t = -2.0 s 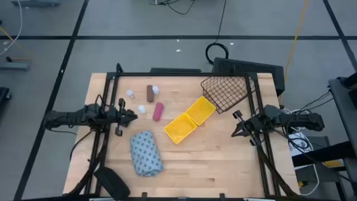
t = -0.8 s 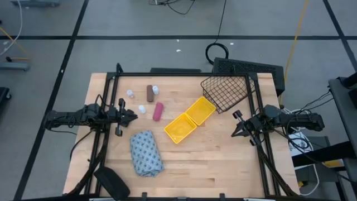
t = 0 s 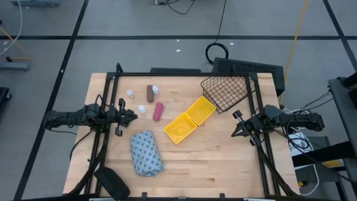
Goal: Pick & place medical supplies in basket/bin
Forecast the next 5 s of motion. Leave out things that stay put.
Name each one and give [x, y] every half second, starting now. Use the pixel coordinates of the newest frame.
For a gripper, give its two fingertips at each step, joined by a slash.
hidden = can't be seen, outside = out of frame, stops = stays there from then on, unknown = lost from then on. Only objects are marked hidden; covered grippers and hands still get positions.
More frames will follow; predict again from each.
robot's left gripper: [139, 117]/[138, 118] [139, 117]/[138, 118] [139, 117]/[138, 118] [139, 117]/[138, 118] [139, 117]/[138, 118] [139, 117]/[138, 118] [139, 117]/[138, 118] [139, 117]/[138, 118] [134, 112]/[134, 113] [130, 109]/[129, 110] [133, 110]/[130, 116]

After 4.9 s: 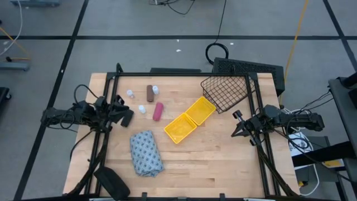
folded blue patterned cloth: [146, 154] [146, 154] [146, 154] [146, 154] [146, 154] [154, 153] [159, 152] [158, 154] [157, 164] [154, 168] [155, 168]
robot's left gripper: [130, 109]/[128, 113] [148, 125]/[145, 134] [140, 149]/[146, 154] [130, 157]/[138, 157] [129, 158]/[137, 158] [143, 159]/[149, 159] [147, 156]/[152, 157] [148, 158]/[148, 159] [144, 171]/[144, 171] [143, 171]/[143, 171] [152, 166]/[152, 167]
robot's right gripper: [232, 136]/[232, 136] [232, 136]/[232, 136] [232, 136]/[232, 136] [232, 136]/[232, 136] [232, 136]/[232, 136] [232, 136]/[232, 136] [232, 136]/[232, 136] [232, 136]/[232, 136] [232, 136]/[232, 136] [232, 136]/[232, 136] [239, 133]/[239, 133]

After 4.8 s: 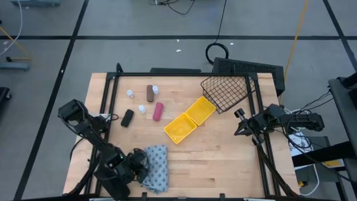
folded blue patterned cloth: [155, 169] [157, 167] [156, 166] [154, 168] [154, 168] [154, 168] [154, 168] [154, 167] [154, 162] [155, 155] [155, 154]
robot's left gripper: [147, 170]/[147, 170] [152, 164]/[153, 165] [141, 169]/[144, 172] [147, 164]/[150, 167] [161, 167]/[162, 174] [163, 182]/[165, 191] [159, 182]/[162, 191] [157, 185]/[158, 193] [155, 178]/[158, 192] [155, 168]/[159, 182] [157, 165]/[161, 178]

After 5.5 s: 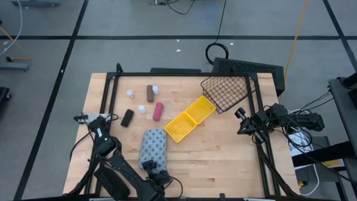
robot's left gripper: [153, 164]/[158, 177] [156, 163]/[160, 176] [156, 163]/[160, 176] [158, 167]/[160, 174] [160, 170]/[160, 171] [156, 169]/[156, 169] [153, 163]/[153, 164] [149, 162]/[149, 162] [155, 168]/[155, 168] [153, 168]/[156, 173] [149, 160]/[153, 164]

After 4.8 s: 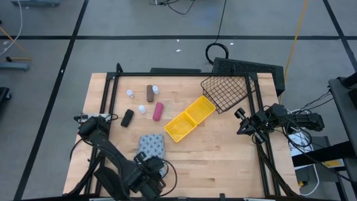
folded blue patterned cloth: [151, 157] [151, 157] [151, 157] [156, 154] [161, 151] [166, 150] [166, 146] [167, 151] [167, 155] [168, 157] [174, 145]
robot's left gripper: [154, 166]/[158, 171] [133, 160]/[139, 162] [132, 158]/[141, 158] [143, 154]/[149, 153] [152, 149]/[157, 150] [158, 149]/[162, 150] [159, 143]/[163, 144] [160, 143]/[160, 143] [161, 154]/[161, 154] [165, 154]/[165, 155] [168, 149]/[168, 150]

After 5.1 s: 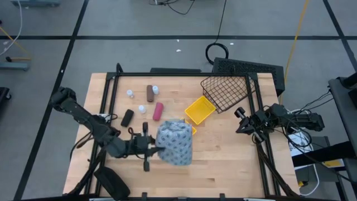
folded blue patterned cloth: [175, 142] [186, 140] [186, 136] [186, 133] [186, 131] [183, 117] [184, 109] [187, 110] [189, 110] [189, 107] [190, 105]
robot's left gripper: [170, 145]/[170, 146] [180, 137]/[180, 138] [180, 121]/[179, 122] [180, 124]/[179, 124] [180, 126]/[180, 126] [185, 108]/[185, 108] [183, 94]/[183, 95] [182, 101]/[182, 101] [184, 116]/[184, 117] [178, 115]/[178, 120] [164, 112]/[164, 118]
robot's right gripper: [236, 132]/[236, 132] [227, 114]/[227, 114] [226, 114]/[225, 108] [208, 127]/[203, 116] [203, 142]/[193, 132] [192, 132]/[186, 120] [187, 116]/[187, 104] [187, 109]/[190, 96] [189, 119]/[188, 110] [192, 120]/[191, 118] [200, 103]/[200, 101]

